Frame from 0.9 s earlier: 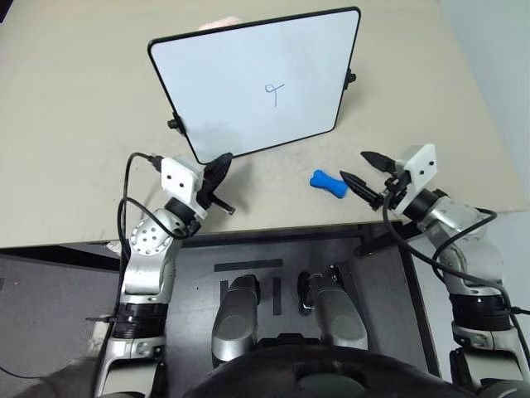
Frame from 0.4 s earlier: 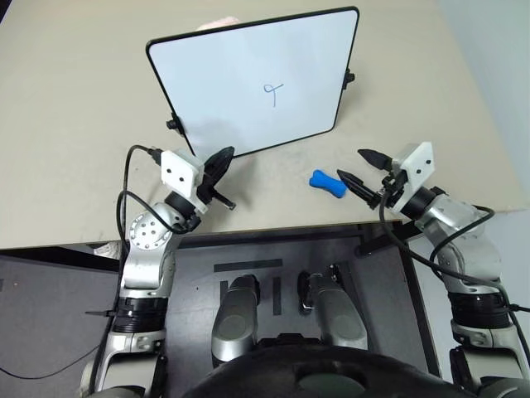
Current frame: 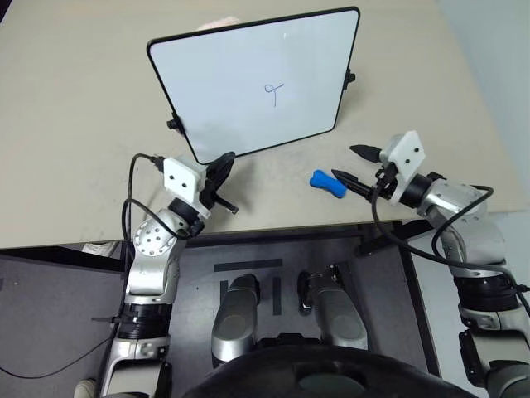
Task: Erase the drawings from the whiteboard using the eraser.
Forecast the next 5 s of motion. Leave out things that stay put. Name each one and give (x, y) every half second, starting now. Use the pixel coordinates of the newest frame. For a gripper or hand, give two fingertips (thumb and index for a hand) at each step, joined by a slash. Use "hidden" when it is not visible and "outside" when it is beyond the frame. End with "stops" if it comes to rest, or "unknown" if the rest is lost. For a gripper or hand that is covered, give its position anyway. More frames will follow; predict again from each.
blue bone-shaped eraser: (328, 183) (328, 183) (330, 181) (320, 158) (284, 110) (278, 90) (281, 113) (284, 91) (282, 83) (277, 69) (272, 75)
left gripper: (233, 152)/(234, 155) (238, 151)/(241, 154) (237, 153)/(239, 156) (236, 151)/(239, 154) (237, 147)/(240, 151) (237, 147)/(240, 150) (237, 145)/(240, 148) stops
right gripper: (332, 170)/(349, 147) (319, 192)/(333, 169) (322, 188)/(335, 170) (315, 163)/(323, 154) (281, 116)/(286, 104) (275, 95)/(280, 83) (278, 117)/(282, 106) (282, 96)/(287, 84) (280, 88)/(285, 75) (275, 75)/(281, 60) (271, 81)/(276, 66)
human hand: (201, 31)/(234, 23) (203, 31)/(236, 23) (203, 31)/(236, 23) (201, 30)/(232, 23) (201, 29)/(228, 21) (201, 28)/(226, 21) stops

